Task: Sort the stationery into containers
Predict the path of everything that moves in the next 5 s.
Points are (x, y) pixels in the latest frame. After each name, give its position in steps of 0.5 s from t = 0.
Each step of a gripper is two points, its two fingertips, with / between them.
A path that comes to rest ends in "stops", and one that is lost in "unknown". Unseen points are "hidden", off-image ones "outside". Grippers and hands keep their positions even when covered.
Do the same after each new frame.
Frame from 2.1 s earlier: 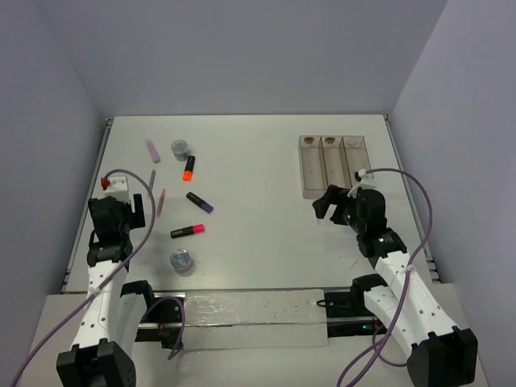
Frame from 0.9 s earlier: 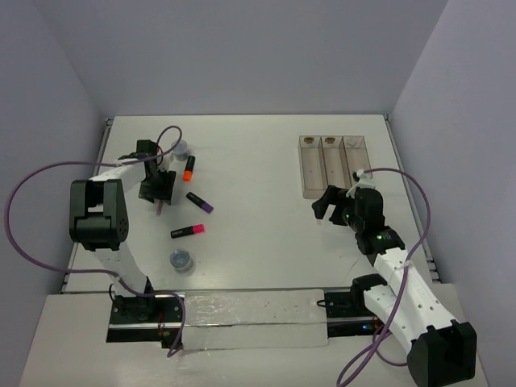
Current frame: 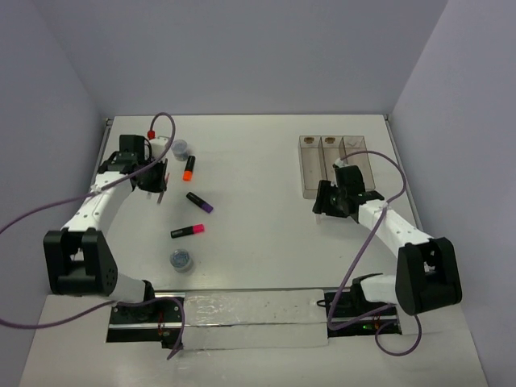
thin red pen: (164, 189) (160, 180) (158, 180) (159, 197) (171, 202) (176, 205) (176, 204) (175, 199) (174, 197) (173, 194) (172, 193)
clear pen cap: (318, 220) hidden hidden (274, 149) (204, 159) (172, 170) (170, 168) (170, 169) (169, 172) stops
left gripper: (160, 189)/(165, 189) (156, 179)/(161, 181) (155, 177)/(160, 180) (158, 194)/(162, 199) (171, 200)/(174, 205) (177, 204)/(179, 208) (177, 202)/(180, 206) (176, 199)/(179, 203) (175, 195)/(177, 200) (174, 192)/(176, 196) (173, 192)/(175, 196)
right gripper: (315, 212)/(327, 214) (314, 214)/(323, 215) (313, 211)/(319, 211) (272, 148)/(273, 143) (201, 158)/(203, 153) (168, 168)/(171, 164) (167, 167)/(169, 164) (167, 168)/(169, 164) (165, 171)/(168, 167) stops

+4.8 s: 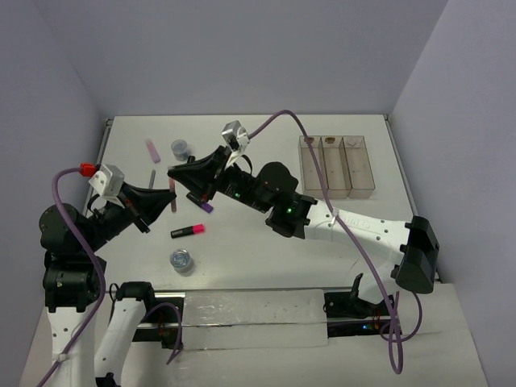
right gripper: (167, 173)/(169, 169) (165, 176)/(168, 172) (165, 178)/(167, 174) (164, 181)/(167, 177) (164, 183)/(166, 179) (163, 193)/(170, 185) (167, 215)/(173, 203) (168, 211)/(175, 197) (162, 187)/(170, 172) (159, 185)/(164, 178) (158, 186)/(162, 182)

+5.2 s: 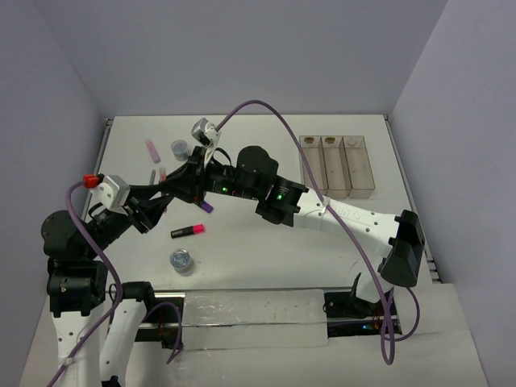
left gripper: (164, 184)/(173, 196) (169, 193)/(172, 198) (166, 191)/(169, 197) (171, 192)/(175, 198) (172, 193)/(177, 199) (173, 194)/(177, 201) (173, 196)/(177, 202) (172, 196)/(176, 202) (165, 192)/(168, 197) (164, 191)/(168, 197) (163, 187)/(175, 200)
right gripper: (157, 187)/(161, 182) (156, 188)/(160, 184) (154, 198)/(164, 177) (148, 177)/(156, 165) (146, 173)/(151, 166) (148, 173)/(151, 168) (148, 175)/(152, 169) (146, 178)/(151, 171) (138, 189)/(146, 178) (142, 189)/(149, 180) (154, 188)/(158, 183)

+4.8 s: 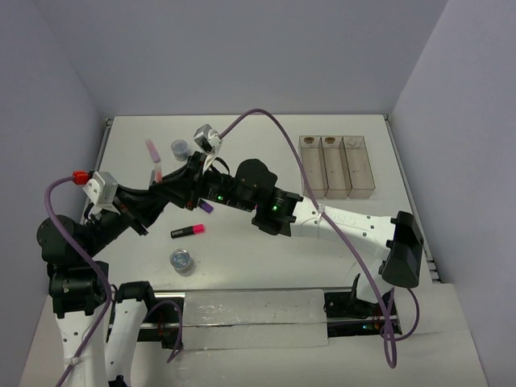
thin red pen: (160, 185) (172, 185) (294, 136) (328, 153) (331, 164) (331, 172) stops
clear pen cap: (158, 172) (169, 171) (289, 119) hidden hidden hidden (331, 165) hidden hidden hidden (331, 165)
thin blue-grey pen: (151, 184) (151, 184) (151, 184) (151, 184) (151, 184) (151, 184) (151, 184) (151, 184) (153, 182) (162, 176) (165, 163)
left gripper: (164, 190)/(168, 197) (162, 182)/(185, 205) (152, 184)/(180, 199) (151, 187)/(179, 200) (151, 187)/(179, 200) (149, 186)/(176, 197) (137, 183)/(165, 185) (135, 180)/(159, 179) (144, 179)/(160, 178) (161, 174)/(165, 175) (164, 160)/(167, 163)
right gripper: (149, 189)/(153, 184) (162, 188)/(166, 183) (291, 131)/(296, 130) (326, 154)/(332, 154) (327, 162)/(335, 162) (325, 164)/(339, 164) (318, 157)/(335, 158) (316, 159)/(334, 161) (313, 164)/(330, 168) (285, 162)/(300, 169) (200, 175)/(213, 164)

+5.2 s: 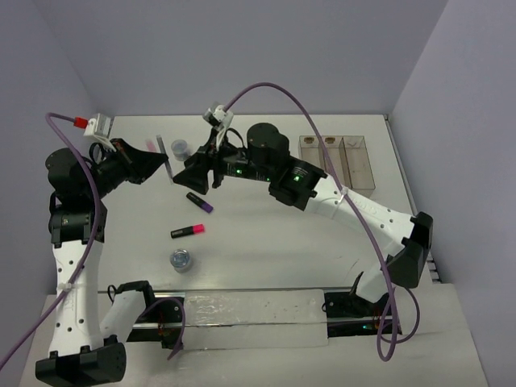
thin blue-grey pen: (165, 159) (166, 158) (196, 153) (265, 137) (324, 159) (340, 170) stops
left gripper: (165, 155)/(168, 159) (167, 156)/(169, 160) (157, 151)/(171, 161) (131, 136)/(174, 160) (139, 158)/(164, 182) (141, 166)/(159, 191) (137, 170)/(154, 186) (132, 174)/(153, 184) (141, 173)/(157, 208) (129, 168)/(149, 201) (122, 162)/(144, 194)
right gripper: (173, 180)/(185, 163) (165, 177)/(181, 156) (192, 167)/(202, 157) (262, 148)/(268, 146) (319, 163)/(326, 163) (328, 167)/(343, 167) (317, 160)/(336, 160) (274, 160)/(286, 152) (206, 169)/(196, 143) (191, 206)/(170, 184) (199, 204)/(177, 184)

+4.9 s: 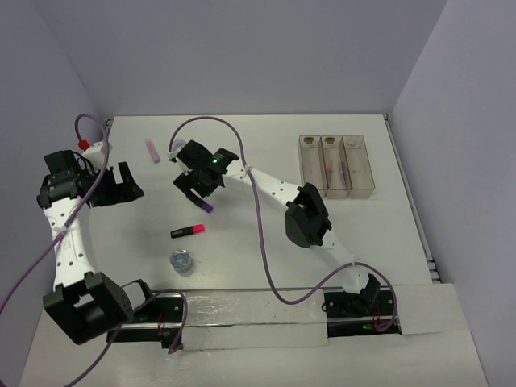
black highlighter with purple cap: (199, 202) (199, 202) (208, 205) (256, 151) (307, 162) (308, 167) (307, 171) stops
black highlighter with pink cap: (187, 231) (187, 231) (187, 231) (187, 231) (187, 231) (187, 231) (187, 231) (187, 231) (188, 226) (189, 191) (179, 168)
left gripper: (123, 162)/(144, 194) (121, 162)/(143, 194) (120, 163)/(142, 194) (123, 167)/(144, 198) (127, 171)/(147, 201) (138, 176)/(155, 204) (169, 227)/(189, 209) (182, 240)/(193, 219) (186, 231)/(190, 220) (187, 195)/(190, 190) (179, 171)/(182, 178)
right gripper: (199, 202)/(176, 183) (198, 212)/(183, 192) (206, 210)/(205, 198) (255, 155)/(256, 146) (303, 165)/(313, 165) (300, 168)/(316, 168) (299, 161)/(321, 161) (301, 163)/(324, 163) (300, 165)/(323, 165) (289, 161)/(309, 157) (240, 158)/(255, 142)

